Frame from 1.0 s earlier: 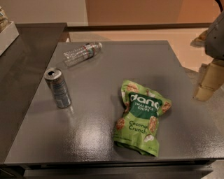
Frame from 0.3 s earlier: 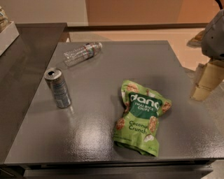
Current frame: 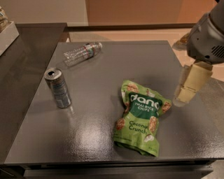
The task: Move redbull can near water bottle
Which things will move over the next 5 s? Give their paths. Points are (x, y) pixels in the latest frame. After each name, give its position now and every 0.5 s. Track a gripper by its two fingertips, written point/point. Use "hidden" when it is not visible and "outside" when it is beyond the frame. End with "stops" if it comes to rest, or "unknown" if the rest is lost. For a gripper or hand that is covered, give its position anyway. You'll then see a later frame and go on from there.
silver-blue Red Bull can: (58, 88) (58, 88) (58, 88) (58, 88) (58, 88) (58, 88) (58, 87) (68, 77) (77, 67) (91, 51) (96, 43)
robot gripper: (177, 104)/(173, 47) (143, 105)/(145, 50) (109, 106)/(118, 52) (78, 107)/(93, 56) (56, 109)/(72, 63) (45, 105)/(59, 70) (49, 92)/(57, 80) (58, 81)/(66, 70) (67, 70)/(75, 60) (81, 52)/(89, 43) (87, 43)/(95, 35)

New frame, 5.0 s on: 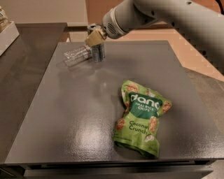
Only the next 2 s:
silver-blue Red Bull can: (96, 43) (95, 44) (93, 46) (92, 48) (91, 51)
robot gripper: (87, 43)/(95, 35) (86, 44)/(93, 36) (85, 45)/(92, 38) (84, 48)/(91, 40) (83, 50)/(90, 42)

